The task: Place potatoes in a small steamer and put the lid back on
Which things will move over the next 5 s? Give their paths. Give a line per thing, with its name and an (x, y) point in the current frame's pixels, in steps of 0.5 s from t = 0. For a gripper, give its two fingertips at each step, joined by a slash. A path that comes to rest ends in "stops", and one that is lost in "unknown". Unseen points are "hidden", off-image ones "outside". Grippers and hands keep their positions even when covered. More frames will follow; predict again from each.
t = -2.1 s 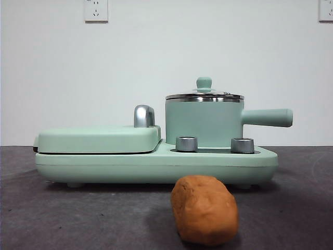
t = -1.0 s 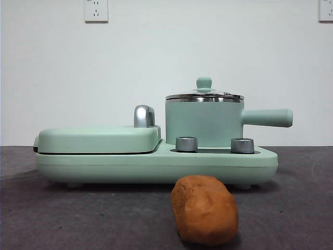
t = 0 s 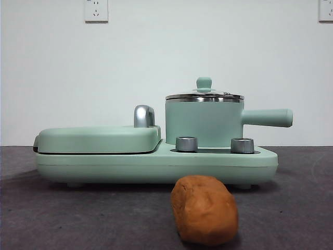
left gripper: outside outside (112, 4)/(143, 0) (156, 29)/(189, 7) (182, 57)/(214, 39) (189, 72)/(219, 62) (192, 82)/(220, 74) (195, 82)/(218, 77) (197, 83)/(217, 79) (199, 87)/(216, 85) (200, 86)/(215, 84)

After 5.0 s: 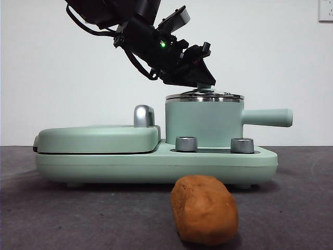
glass lid with green knob: (204, 92) (202, 65) (176, 31) (134, 10) (118, 6) (113, 10) (112, 12) (112, 13) (112, 14) (114, 16) (132, 24)
orange-brown potato: (204, 210) (204, 210) (204, 210) (204, 210) (204, 210) (204, 210) (197, 81) (204, 84) hidden hidden hidden
left gripper: (200, 86)/(215, 84) (196, 56)/(211, 52) (171, 19)/(187, 14) outside outside outside outside outside outside outside (130, 8)/(145, 3)
right gripper: outside outside outside (221, 66)/(274, 98) (193, 145)/(247, 154) (179, 214)/(227, 201) (177, 87)/(214, 85) (189, 88)/(215, 91) (183, 85)/(215, 92) (204, 6)/(234, 22) outside

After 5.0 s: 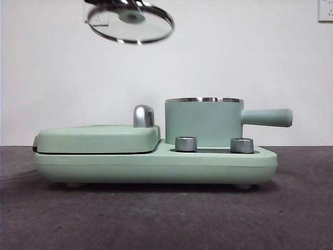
glass lid with green knob: (131, 23) (169, 42) (195, 62) (202, 76) (204, 84) (204, 89) (202, 84) (205, 90) (206, 90) (213, 91) (211, 91)
left gripper: (128, 7)/(143, 2) (165, 30)/(181, 26) (190, 52)/(206, 48) (197, 67)/(213, 64) (199, 75)/(215, 72) (199, 81)/(214, 78) (197, 76)/(211, 73) (200, 85)/(214, 81) (201, 85)/(216, 81) (207, 85)/(222, 80) (205, 85)/(220, 81)

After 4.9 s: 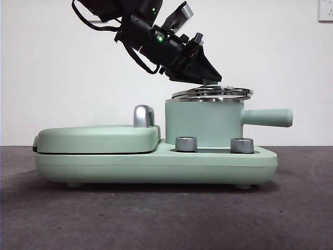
glass lid with green knob: (212, 91) (205, 91) stops
left gripper: (206, 84)/(221, 80) (200, 85)/(214, 82) (199, 85)/(213, 82) (199, 85)/(214, 81) (200, 86)/(214, 83) (201, 86)/(215, 83) (197, 78)/(218, 63) outside outside outside outside

